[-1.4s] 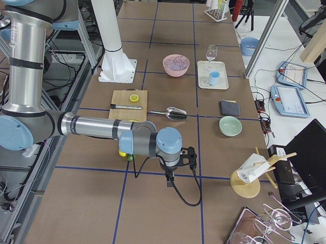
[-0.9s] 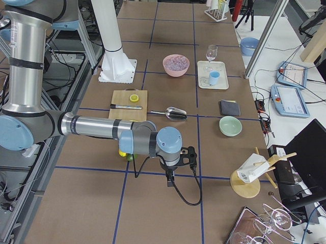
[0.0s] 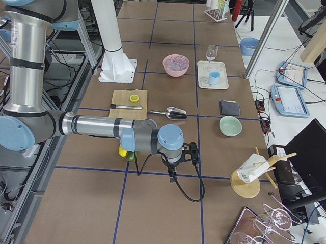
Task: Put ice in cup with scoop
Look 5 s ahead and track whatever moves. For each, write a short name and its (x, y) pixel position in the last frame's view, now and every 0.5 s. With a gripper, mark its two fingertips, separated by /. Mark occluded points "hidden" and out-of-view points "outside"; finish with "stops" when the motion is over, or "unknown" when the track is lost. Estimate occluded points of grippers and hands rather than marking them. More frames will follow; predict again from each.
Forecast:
robot's left gripper: outside outside outside (195, 7)/(187, 9) (191, 23)/(182, 24) (186, 43)/(175, 43) (179, 56)/(169, 56) (181, 60)/(170, 61) stops
robot's right gripper: (171, 159)/(173, 177) (169, 158)/(171, 177) (171, 156)/(174, 175) (175, 152)/(178, 170) (176, 146)/(181, 163) (178, 144)/(182, 160) (178, 143)/(182, 160) (178, 143)/(182, 160) (178, 142)/(182, 159) (178, 127)/(181, 142) (171, 112)/(172, 126)

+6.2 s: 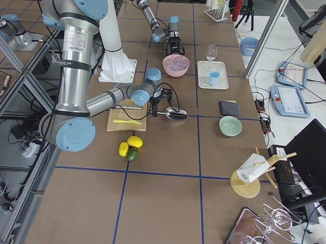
metal scoop: (172, 113) (172, 113) (173, 112) (175, 108) (175, 98) (174, 84) (173, 73) (169, 68) (167, 65) stops
robot's right gripper: (156, 106)/(155, 116) (155, 109)/(155, 118) (156, 114)/(156, 116) (158, 109)/(158, 112) (159, 104)/(160, 106) (161, 93)/(163, 95) (161, 78)/(163, 79) (161, 69)/(163, 70) (158, 68)/(161, 68) (158, 67)/(161, 68) (160, 66)/(163, 67)

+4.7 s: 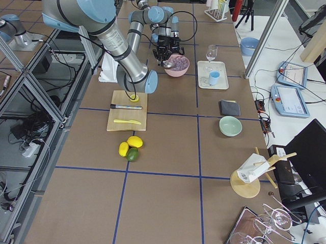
metal scoop: (168, 65) (170, 64) (173, 64) (174, 64) (175, 64) (175, 62) (175, 59) (179, 58) (189, 61) (199, 65) (203, 68)
robot's right gripper: (159, 66)/(162, 67) (162, 67)/(164, 68) (163, 67)/(166, 68) (164, 70)/(166, 71) (165, 72)/(167, 73) (164, 71)/(166, 72) (164, 70)/(166, 71) (164, 65)/(166, 66) (173, 67)/(175, 68) (186, 72)/(188, 74) (193, 78)/(196, 79)

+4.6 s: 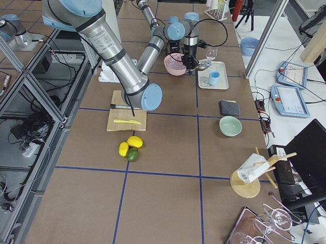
metal scoop: (201, 66) (203, 69) (206, 72) (206, 72) (206, 71) (207, 70) (211, 71) (215, 72) (215, 77) (206, 91) (198, 105)
robot's left gripper: (181, 61)/(170, 62) (181, 61)/(170, 62) (181, 61)/(170, 62) (181, 61)/(170, 62) (181, 61)/(170, 62) (181, 61)/(170, 62) (181, 61)/(170, 62) (181, 61)/(171, 62) (183, 57)/(173, 58) (191, 49)/(181, 50) (199, 39)/(189, 42)
robot's right gripper: (188, 73)/(190, 75) (194, 78)/(196, 79) (195, 76)/(197, 77) (195, 72)/(198, 73) (195, 72)/(198, 73) (196, 72)/(198, 73) (196, 70)/(199, 71) (200, 68)/(202, 70) (201, 77)/(203, 79) (186, 92)/(188, 94) (174, 105)/(175, 108)

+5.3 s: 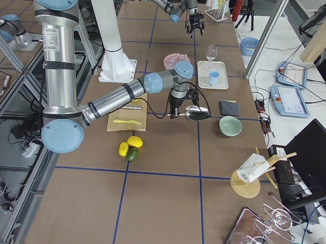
metal scoop: (192, 113) (183, 118) (178, 118) (176, 117) (176, 116) (177, 116) hidden hidden hidden (177, 116) (177, 116)
robot's left gripper: (201, 36)/(192, 39) (202, 34)/(193, 37) (202, 34)/(193, 37) (202, 34)/(193, 37) (202, 33)/(193, 36) (205, 25)/(196, 28) (206, 4)/(201, 9) outside outside stops
robot's right gripper: (171, 115)/(172, 118) (164, 122)/(164, 125) (158, 118)/(158, 120) (159, 116)/(158, 119) (163, 111)/(162, 120) (174, 114)/(175, 126) (180, 125)/(183, 139) (179, 144)/(183, 161) (175, 154)/(179, 171) (172, 157)/(175, 175) (169, 159)/(171, 178)

